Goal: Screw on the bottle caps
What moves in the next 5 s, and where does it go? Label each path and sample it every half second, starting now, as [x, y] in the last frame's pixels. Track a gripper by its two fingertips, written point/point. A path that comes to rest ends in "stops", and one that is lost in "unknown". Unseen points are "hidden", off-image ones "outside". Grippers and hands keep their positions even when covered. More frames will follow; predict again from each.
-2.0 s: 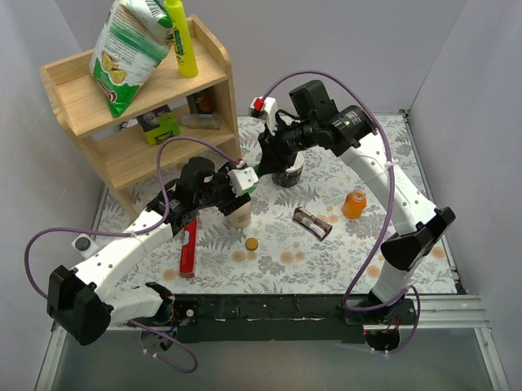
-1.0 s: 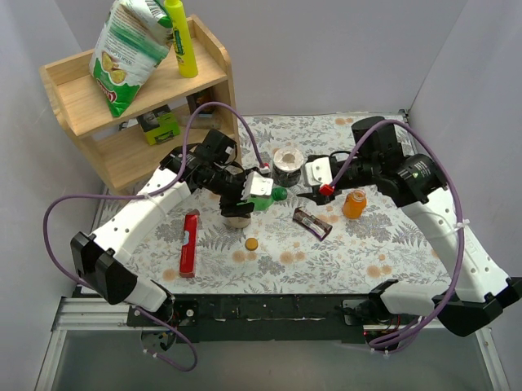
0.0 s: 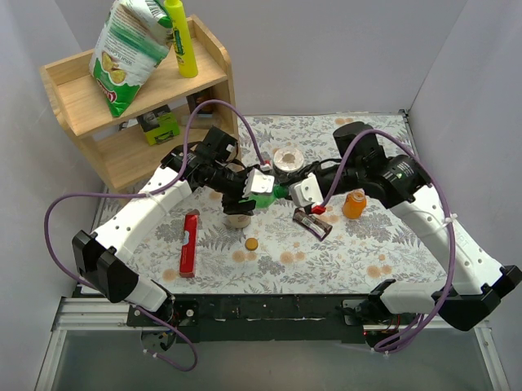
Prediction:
green plastic bottle: [263, 198] [256, 185] [259, 185] [268, 182] [273, 178] [274, 178] [273, 175] [273, 168] [269, 171] [268, 177] [268, 178]
green bottle cap: [282, 191] [272, 177] hidden [281, 166] [287, 160] [288, 160] [285, 155] [283, 148] [279, 151] [278, 158] [279, 160]
robot's left gripper: [257, 195]/[254, 214] [244, 182]/[247, 201] [241, 181]/[246, 199] [259, 179]/[266, 197] [268, 178]/[274, 197] [270, 179]/[276, 197] [269, 178]/[275, 196] [266, 169]/[276, 185] [266, 165]/[279, 179] [263, 180]/[271, 197] [265, 181]/[272, 198]
robot's right gripper: [283, 197]/[279, 186] [271, 183]/[270, 174] [269, 182]/[272, 173] [294, 177]/[296, 152] [285, 168]/[282, 147] [283, 163]/[281, 152] [279, 160]/[279, 152] [277, 149]/[279, 142] [275, 138]/[284, 130] [289, 163]/[291, 139] [280, 162]/[280, 144]

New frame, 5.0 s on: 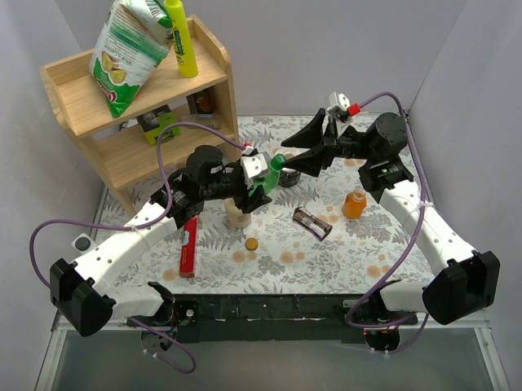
green plastic bottle: [268, 178] [268, 178] [264, 163] [268, 181] [271, 201] [272, 201] [271, 200] [263, 183] [273, 185] [277, 202] [277, 204]
green bottle cap: [279, 160] [279, 158] [270, 141] [280, 165] [288, 193] [289, 195] [288, 194] hidden [292, 178] [295, 196] [295, 200]
robot's left gripper: [265, 181]/[272, 198] [267, 180]/[273, 197] [257, 165]/[269, 180] [261, 181]/[269, 198] [262, 200]/[262, 218] [262, 201]/[261, 219] [263, 200]/[262, 218] [247, 177]/[254, 194] [262, 180]/[268, 198] [265, 201]/[263, 220] [266, 202]/[264, 220]
robot's right gripper: [281, 162]/[281, 144] [276, 163]/[275, 152] [265, 144]/[270, 139] [291, 160]/[299, 137] [296, 194]/[288, 169] [296, 212]/[285, 191] [288, 201]/[284, 191] [273, 172]/[275, 168] [319, 140]/[320, 127] [309, 198]/[302, 172] [300, 212]/[290, 195]

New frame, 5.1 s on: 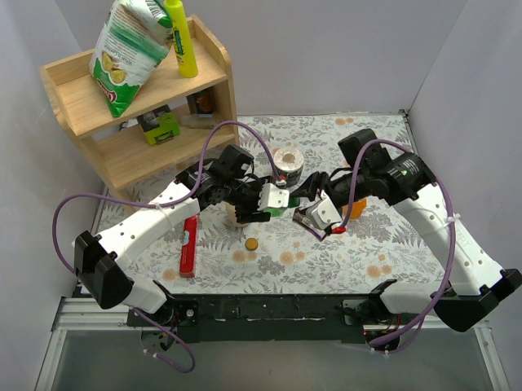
green plastic bottle: [277, 204] [275, 202] [267, 174] [270, 173] [269, 178] [270, 177] [277, 162] [310, 131] [327, 163] [328, 175] [327, 178]
green bottle cap: [295, 200] hidden [280, 159] [279, 156] [278, 159] [278, 157] [285, 141] [320, 104] hidden [333, 156] [332, 160]
robot's left gripper: [266, 202]/[264, 220] [265, 199]/[264, 218] [256, 170]/[265, 187] [264, 176]/[273, 193] [268, 180]/[276, 197] [268, 179]/[276, 196] [264, 169]/[278, 192] [251, 160]/[271, 186] [255, 160]/[274, 186] stops
robot's right gripper: [299, 212]/[290, 197] [292, 204]/[287, 194] [276, 163]/[278, 155] [285, 146]/[286, 131] [282, 167]/[277, 147] [277, 160]/[275, 150] [275, 149]/[275, 143] [321, 109]/[325, 105] [328, 144]/[332, 140] [329, 156]/[333, 152] [328, 161]/[333, 156]

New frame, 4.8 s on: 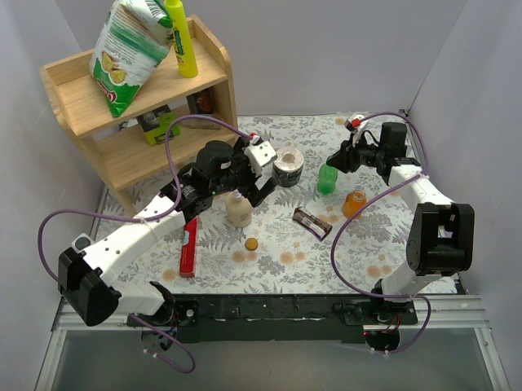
orange bottle: [354, 204] [354, 204] [354, 204] [354, 204] [354, 204] [355, 189] [349, 175] [343, 172] [342, 173] [337, 166] [261, 140]
robot's left gripper: [257, 161]/[275, 189] [257, 161]/[275, 189] [257, 161]/[275, 189] [258, 160]/[276, 187] [258, 160]/[276, 187] [269, 165]/[284, 194] [310, 165]/[323, 196] [332, 165]/[342, 194] [338, 170]/[345, 192] [334, 166]/[341, 185] [250, 131]/[263, 152]
robot's right gripper: [328, 161]/[333, 156] [328, 162]/[333, 156] [326, 165]/[339, 151] [352, 182]/[371, 169] [348, 195]/[363, 183] [352, 195]/[360, 189] [355, 156]/[363, 149] [351, 156]/[358, 150] [349, 157]/[356, 151] [346, 159]/[361, 146] [304, 167]/[309, 147]

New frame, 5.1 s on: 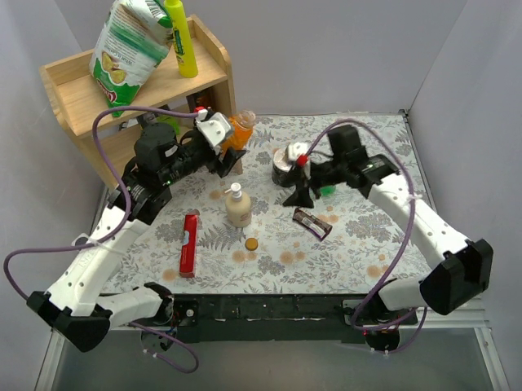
orange bottle: [239, 132] [199, 137] [198, 142] [199, 143] [200, 146] [205, 154] [231, 189] [255, 202] stops
orange bottle cap: [251, 244] [251, 244] [251, 244] [251, 244] hidden hidden [279, 162] [277, 180] [277, 192] [273, 193] [270, 190]
robot's left gripper: [230, 129]/[246, 149] [192, 141]/[211, 154] [192, 147]/[210, 160] [194, 148]/[211, 161] [194, 148]/[211, 161] [197, 154]/[214, 168] [223, 183]/[229, 204] [257, 196]/[258, 218] [258, 191]/[260, 214] stops
robot's right gripper: [282, 203]/[281, 185] [258, 251]/[251, 235] [251, 248]/[245, 233] [253, 251]/[248, 237] [252, 253]/[247, 239] [255, 252]/[250, 242] [277, 165]/[278, 151] [275, 188]/[272, 173] [275, 199]/[272, 184] [271, 201]/[267, 186] [269, 201]/[265, 186]

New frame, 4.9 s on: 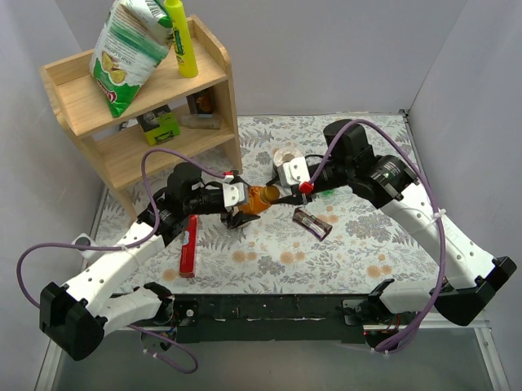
orange bottle: [256, 200] [252, 184] [250, 175] [248, 171] [246, 170] [256, 183] [260, 200] [260, 202] [259, 203] [256, 193] [262, 188]
orange bottle cap: [272, 193] [262, 171] [256, 161] hidden hidden [267, 170] [274, 192] [273, 196] [272, 196] [268, 184] [274, 180]
robot's left gripper: [257, 192]/[260, 214] [251, 180]/[259, 200] [244, 173]/[256, 190] [241, 168]/[255, 183] [243, 163]/[258, 178] [250, 179]/[260, 197] [256, 195]/[257, 216] [257, 196]/[257, 217] [257, 198]/[257, 219] [248, 188]/[253, 208] [252, 184]/[259, 204]
robot's right gripper: [269, 201]/[265, 186] [258, 178]/[259, 166] [252, 164]/[258, 155] [249, 156]/[256, 148] [246, 168]/[261, 148] [288, 178]/[294, 150] [287, 207]/[277, 180] [280, 215]/[268, 192] [276, 207]/[269, 193] [265, 188]/[265, 179] [281, 164]/[283, 152]

